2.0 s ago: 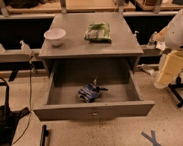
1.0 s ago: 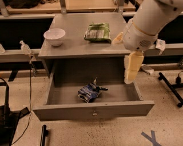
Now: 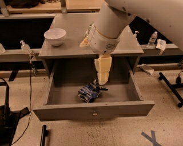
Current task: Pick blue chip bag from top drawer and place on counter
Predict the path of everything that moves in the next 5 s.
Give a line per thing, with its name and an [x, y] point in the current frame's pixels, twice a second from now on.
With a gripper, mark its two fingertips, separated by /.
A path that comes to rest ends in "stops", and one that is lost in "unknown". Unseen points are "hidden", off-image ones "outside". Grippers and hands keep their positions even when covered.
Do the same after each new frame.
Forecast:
blue chip bag: [91, 92] [91, 92] [91, 92] [91, 92] [91, 92] [91, 92] [91, 92] [91, 92] [92, 94] [89, 87] [89, 78]
robot gripper: [80, 46]/[102, 84] [75, 53]/[98, 88] [68, 66]/[93, 97] [66, 71]/[91, 102] [68, 72]/[93, 101] [76, 75]/[99, 99] [82, 80]/[101, 100] [87, 87]/[97, 97] [90, 89]/[93, 94] [88, 83]/[92, 87] [87, 74]/[91, 77]

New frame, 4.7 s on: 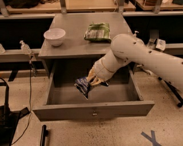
blue chip bag: [89, 85] [89, 75] [88, 65] [89, 54] [91, 39] [91, 37] [92, 38] [94, 39] stops
robot gripper: [87, 81]/[91, 85] [87, 70]/[91, 74] [87, 59]/[91, 63] [88, 48]/[92, 52] [91, 33]/[95, 37] [91, 31]/[94, 35] [91, 32]/[95, 37] [92, 35]/[95, 39] [91, 35]/[95, 39] [92, 36]/[95, 40] [88, 33]/[98, 46]

